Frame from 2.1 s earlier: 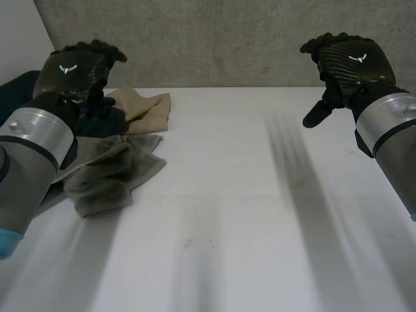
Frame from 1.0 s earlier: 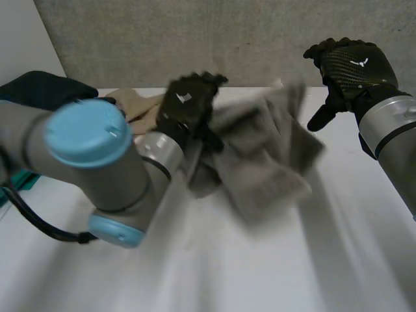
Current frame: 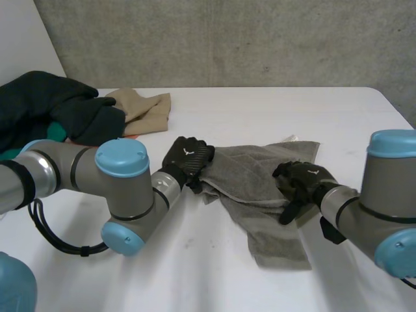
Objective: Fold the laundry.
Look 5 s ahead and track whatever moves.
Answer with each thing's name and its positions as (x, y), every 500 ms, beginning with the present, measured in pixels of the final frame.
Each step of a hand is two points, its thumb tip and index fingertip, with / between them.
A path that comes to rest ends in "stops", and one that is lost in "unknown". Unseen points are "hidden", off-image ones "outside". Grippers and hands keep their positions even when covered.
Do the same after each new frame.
gray towel: (263, 192) (266, 150) (237, 192) (247, 195) (224, 93) (214, 56) (225, 105) (235, 154) (237, 164) stops
left robot hand: (199, 190)/(212, 158) (188, 107)/(198, 88) (176, 153)/(187, 133) (162, 181)/(174, 156) (124, 73)/(135, 60) (112, 44)/(123, 34) (132, 109)/(144, 90) (151, 174)/(165, 146) (148, 201)/(162, 167) (144, 208)/(157, 175) (150, 198)/(159, 175)
right robot hand: (282, 222)/(274, 174) (323, 118)/(320, 97) (276, 198)/(254, 138) (320, 204)/(291, 157) (334, 88)/(325, 71) (346, 55)/(340, 41) (332, 115)/(323, 98) (318, 174)/(305, 155) (342, 171)/(341, 153) (362, 160)/(370, 142) (363, 159)/(370, 141)

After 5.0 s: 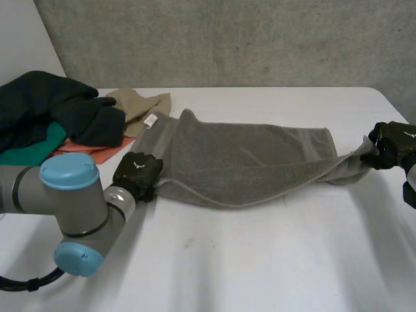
gray towel: (237, 162) (238, 157) (228, 23) (226, 88) (225, 153) (224, 166) (224, 195) (229, 190) (231, 179) stops
left robot hand: (150, 198)/(159, 175) (116, 175)/(128, 154) (98, 10)/(103, 0) (101, 95)/(109, 79) (105, 181)/(115, 158) (115, 195)/(120, 169) (88, 235)/(104, 210) (107, 192)/(119, 171) (115, 164)/(128, 140) (120, 171)/(139, 133) (119, 144)/(129, 99)
right robot hand: (363, 159)/(370, 141) (393, 197)/(376, 177) outside outside (359, 185)/(352, 164) (359, 185)/(352, 164) (392, 218)/(377, 195) (369, 180)/(358, 163) (352, 162)/(340, 136) (345, 168)/(330, 124) (348, 187)/(331, 139)

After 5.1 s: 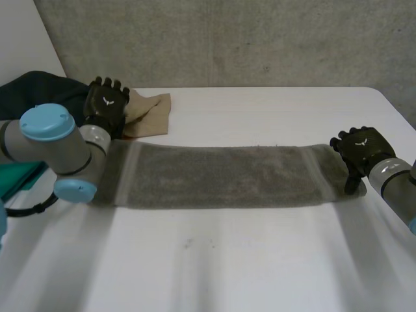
gray towel: (228, 176) (243, 178) (249, 179) (254, 179) (293, 183) (284, 186) (253, 186) (235, 189) (228, 190) (227, 190) (231, 186)
left robot hand: (119, 136)/(126, 90) (116, 142)/(121, 98) (110, 155)/(117, 100) (102, 170)/(114, 101) (99, 168)/(114, 101) (148, 171)/(170, 107) (191, 173)/(216, 113) (169, 173)/(185, 110) (201, 181)/(220, 119) (198, 210)/(226, 153) (208, 196)/(256, 134)
right robot hand: (349, 192)/(332, 143) (373, 185)/(368, 154) (384, 188)/(376, 155) (391, 194)/(376, 154) (413, 168)/(413, 159) outside (285, 190)/(270, 141) (257, 174)/(243, 141) (260, 187)/(247, 131) (261, 206)/(249, 156) (260, 213)/(252, 165)

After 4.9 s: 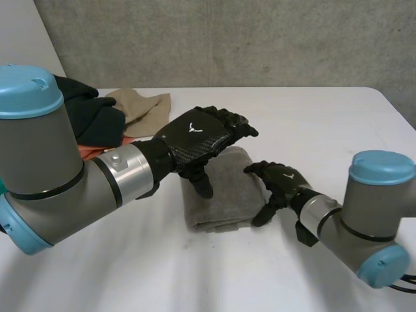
gray towel: (224, 190) (260, 170) (358, 144) (400, 136) stops
dark navy shorts: (57, 109) (57, 109) (57, 109) (57, 109) (57, 109) (57, 109) (66, 109) (130, 130) (222, 197) (221, 193) (217, 184)
left robot hand: (208, 196)/(256, 134) (207, 196)/(254, 135) (205, 198)/(252, 137) (205, 199)/(252, 138) (176, 159)/(213, 93) (119, 108)/(139, 48) (63, 115)/(69, 92) (153, 125)/(165, 62) (192, 228)/(222, 164) (180, 270)/(196, 223) (185, 214)/(198, 184)
right robot hand: (255, 223)/(245, 170) (278, 171)/(278, 143) (371, 149)/(375, 127) outside outside outside (292, 186)/(267, 131) (320, 174)/(301, 117) (325, 189)/(302, 130) (320, 210)/(292, 164) (304, 205)/(285, 173)

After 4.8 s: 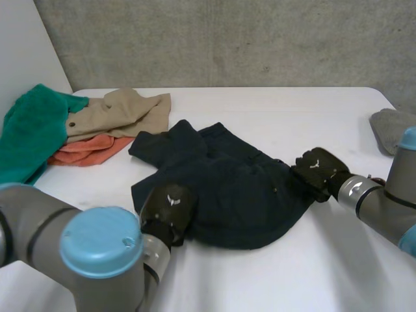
dark navy shorts: (220, 187) (212, 179) (205, 171) (200, 168) (198, 162) (211, 75) (234, 166) (242, 180) (242, 180) (241, 178) (240, 186)
left robot hand: (180, 240)/(194, 211) (191, 174)/(205, 144) (203, 108)/(216, 76) (208, 73)/(223, 40) (200, 68)/(214, 36) outside (155, 60)/(162, 36) (157, 92)/(166, 27) (165, 192)/(177, 139) (176, 245)/(191, 203) (176, 249)/(193, 213)
right robot hand: (317, 197)/(294, 170) (285, 218)/(272, 178) (252, 238)/(250, 186) (237, 234)/(224, 197) (263, 211)/(256, 184) outside (313, 99)/(304, 77) (303, 127)/(288, 72) (317, 190)/(297, 142) (324, 224)/(304, 186) (332, 225)/(312, 194)

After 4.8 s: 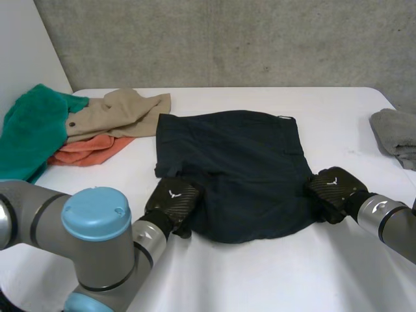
dark navy shorts: (239, 175) (242, 201) (244, 202) (245, 173) (241, 171) (239, 170) (238, 168) (238, 169) (284, 174) (258, 177) (249, 180)
left robot hand: (187, 235)/(202, 198) (160, 271)/(179, 235) (158, 243)/(175, 213) (183, 143)/(192, 121) (176, 142)/(190, 101) (168, 131)/(183, 83) (163, 125)/(177, 75) (174, 157)/(188, 95) (178, 155)/(196, 84) (177, 141)/(193, 64) (198, 168)/(210, 110)
right robot hand: (323, 218)/(306, 189) (347, 236)/(321, 203) (339, 216)/(315, 186) (298, 152)/(287, 132) (310, 145)/(296, 108) (314, 136)/(303, 89) (314, 141)/(307, 92) (315, 189)/(301, 158) (364, 173)/(349, 146) (239, 190)/(226, 169) (240, 194)/(227, 164)

